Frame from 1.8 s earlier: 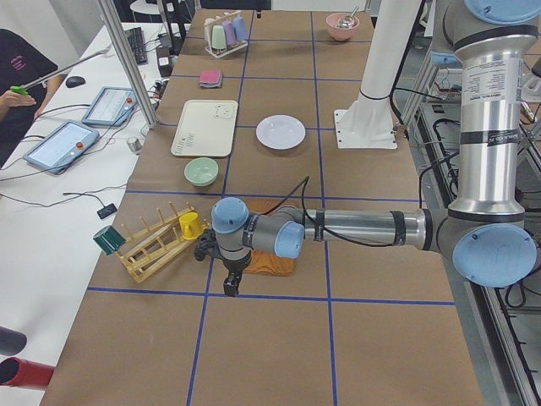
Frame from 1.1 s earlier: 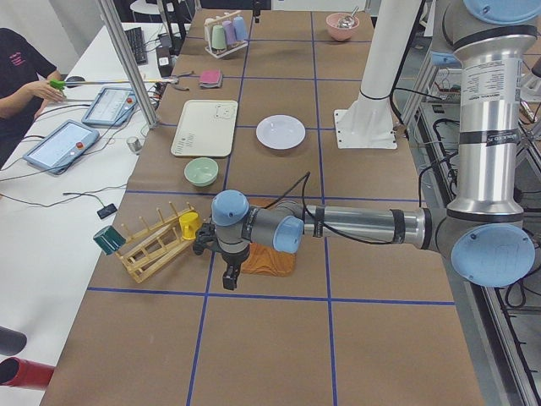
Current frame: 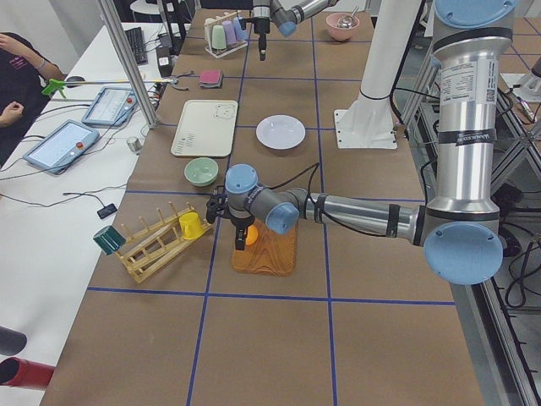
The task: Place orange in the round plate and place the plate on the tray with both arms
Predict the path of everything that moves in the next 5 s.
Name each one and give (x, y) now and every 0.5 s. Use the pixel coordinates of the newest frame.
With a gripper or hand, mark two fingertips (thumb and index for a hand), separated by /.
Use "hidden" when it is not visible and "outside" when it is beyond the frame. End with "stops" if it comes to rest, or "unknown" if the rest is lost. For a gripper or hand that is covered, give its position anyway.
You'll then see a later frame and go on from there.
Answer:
orange: (249, 235) (249, 235) (249, 235) (249, 235) (249, 235) (249, 235) (251, 221) (256, 181) (262, 140) (271, 125) (283, 134)
hand on the left: (20, 105)/(23, 110) (23, 107)/(26, 112) (25, 110)/(30, 114) stops
hand on the right: (5, 36)/(0, 39) (5, 37)/(0, 40) (4, 39)/(0, 41) (7, 38)/(1, 41) (11, 38)/(3, 41) (26, 36)/(24, 35) (38, 35)/(44, 27) (24, 36)/(26, 33) (10, 38)/(8, 38) (3, 38)/(0, 41) (3, 38)/(0, 41)
robot's left gripper: (242, 247)/(246, 224) (248, 243)/(250, 221) (246, 244)/(249, 222) (244, 242)/(246, 222) (243, 244)/(245, 223) (243, 246)/(245, 227) (241, 237)/(243, 220) (243, 181)/(241, 166) (255, 139)/(252, 126) (271, 129)/(269, 117) (276, 130)/(274, 115)
robot's right gripper: (264, 59)/(263, 60) (268, 77)/(270, 84) (271, 82)/(273, 89) (272, 83)/(273, 90) (271, 83)/(273, 90) (271, 83)/(273, 90) (271, 83)/(273, 90) (273, 90)/(275, 97) (279, 96)/(280, 102) (281, 99)/(281, 105) (282, 102)/(282, 107)

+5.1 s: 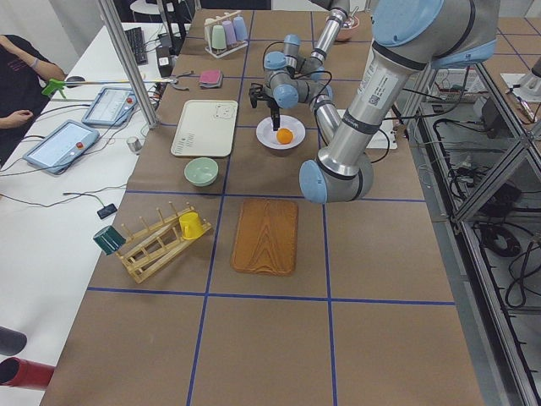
orange: (285, 135) (281, 131) (280, 131) (279, 135) (276, 139) (255, 132) (228, 122) (208, 118) (200, 120) hidden hidden
white round plate: (281, 132) (281, 132) (280, 134) (279, 135) (277, 133) (257, 126) (232, 117) (215, 114) (209, 116) (210, 117) (212, 119)
robot's left gripper: (277, 129)/(275, 114) (274, 128)/(273, 112) (271, 129)/(270, 112) (268, 131)/(267, 114) (265, 130)/(264, 113) (257, 135)/(258, 117) (241, 150)/(247, 133) (237, 155)/(244, 138) stops
robot's right gripper: (282, 103)/(282, 108) (280, 109)/(280, 113) (279, 115)/(280, 119) (279, 116)/(279, 118) (276, 112)/(276, 112) (267, 104)/(267, 104) (240, 95)/(240, 96) (223, 95)/(223, 96) (224, 102)/(225, 103) (224, 101)/(231, 105) (232, 90)/(238, 86)

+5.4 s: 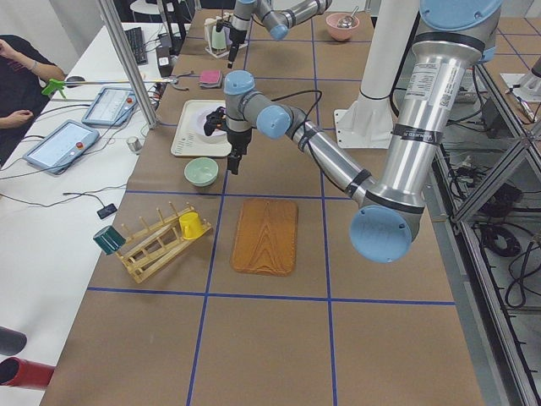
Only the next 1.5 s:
robot's left gripper: (235, 172)/(243, 154) (239, 210)/(249, 190) (251, 247)/(261, 224) (254, 263)/(263, 239)
robot's right gripper: (230, 69)/(233, 63) (239, 44)/(239, 35) (255, 24)/(254, 16) (265, 19)/(264, 11)

